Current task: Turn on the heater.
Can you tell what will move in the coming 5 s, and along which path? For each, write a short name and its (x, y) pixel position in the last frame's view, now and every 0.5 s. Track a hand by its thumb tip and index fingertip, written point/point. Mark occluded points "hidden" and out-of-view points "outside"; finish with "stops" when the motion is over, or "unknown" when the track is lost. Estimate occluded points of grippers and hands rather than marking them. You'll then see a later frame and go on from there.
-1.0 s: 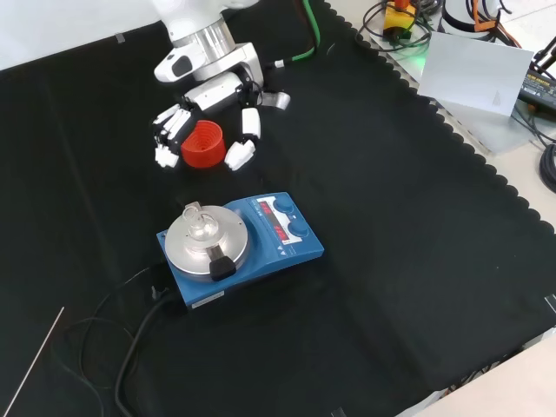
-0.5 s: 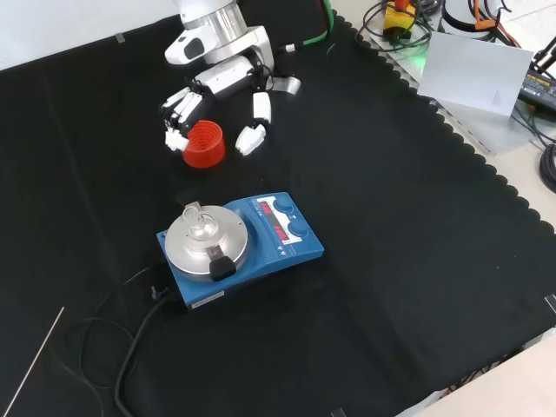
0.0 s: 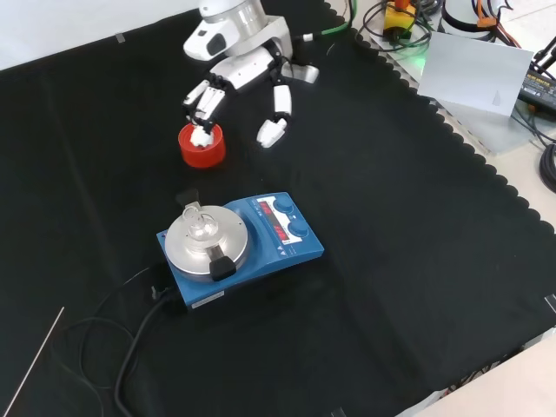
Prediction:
white robot hand: (263, 144)/(202, 143) (291, 141)/(235, 147) (300, 143)/(253, 157) (308, 146)/(271, 167) (316, 148)/(285, 177) (318, 151)/(286, 184) (320, 153)/(286, 192) (326, 156)/(293, 199) (334, 161)/(302, 206) (339, 168)/(310, 213) (337, 175)/(309, 220)

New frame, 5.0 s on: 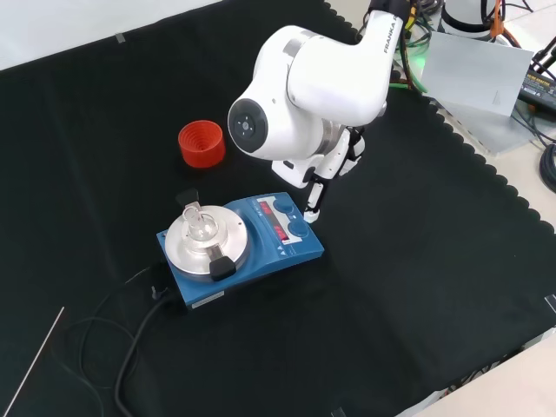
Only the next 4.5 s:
white robot hand: (337, 175)/(309, 220) (334, 175)/(307, 221) (332, 177)/(304, 222) (330, 178)/(302, 223) (329, 178)/(301, 223) stops

